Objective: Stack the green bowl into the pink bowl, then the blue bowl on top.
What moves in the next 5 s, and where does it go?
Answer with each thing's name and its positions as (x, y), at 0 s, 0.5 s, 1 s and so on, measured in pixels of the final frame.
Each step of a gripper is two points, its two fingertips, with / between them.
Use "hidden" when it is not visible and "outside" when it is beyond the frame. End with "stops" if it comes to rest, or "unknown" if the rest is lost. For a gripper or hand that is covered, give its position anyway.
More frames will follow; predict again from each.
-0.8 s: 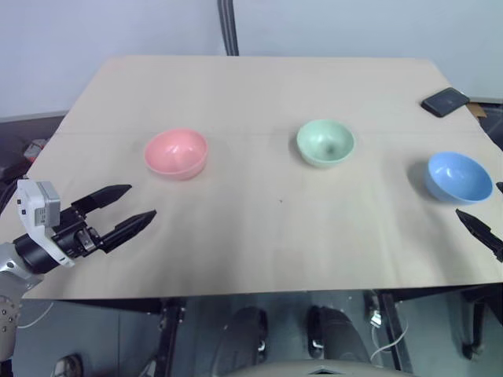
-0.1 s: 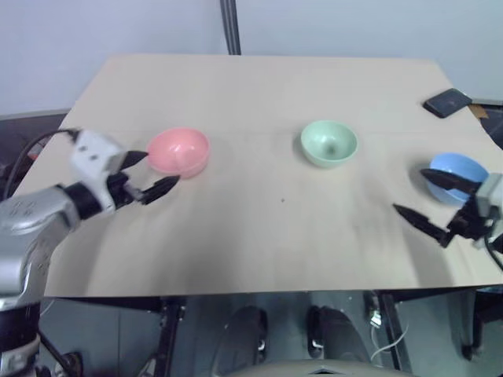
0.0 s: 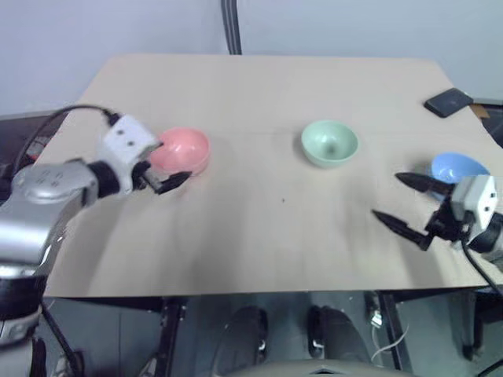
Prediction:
pink bowl: (178, 154) (178, 154) (236, 180) (267, 196) (262, 196) (264, 196) stops
green bowl: (329, 144) (329, 144) (328, 143) (323, 142) (321, 141) (312, 138) (271, 157) (269, 170) (266, 183) (265, 191) (266, 191)
blue bowl: (460, 178) (460, 178) (460, 178) (455, 175) (450, 171) (454, 173) (454, 173) (454, 173) (454, 173) (436, 169) (315, 182)
left gripper: (163, 144)/(193, 173) (193, 161)/(206, 178) (247, 193)/(251, 209) (261, 196)/(264, 218) (224, 173)/(238, 202) (206, 173)/(225, 198) (201, 170)/(221, 193) (221, 169)/(236, 198) (241, 169)/(251, 203) (247, 168)/(255, 203) (226, 174)/(240, 202)
right gripper: (395, 174)/(371, 210) (361, 170)/(341, 210) (369, 168)/(346, 205) (360, 157)/(338, 191) (334, 146)/(319, 171) (314, 155)/(301, 168) (290, 177)/(278, 194) (350, 174)/(338, 186) (409, 170)/(397, 179) (422, 170)/(413, 178) (311, 189)/(309, 207)

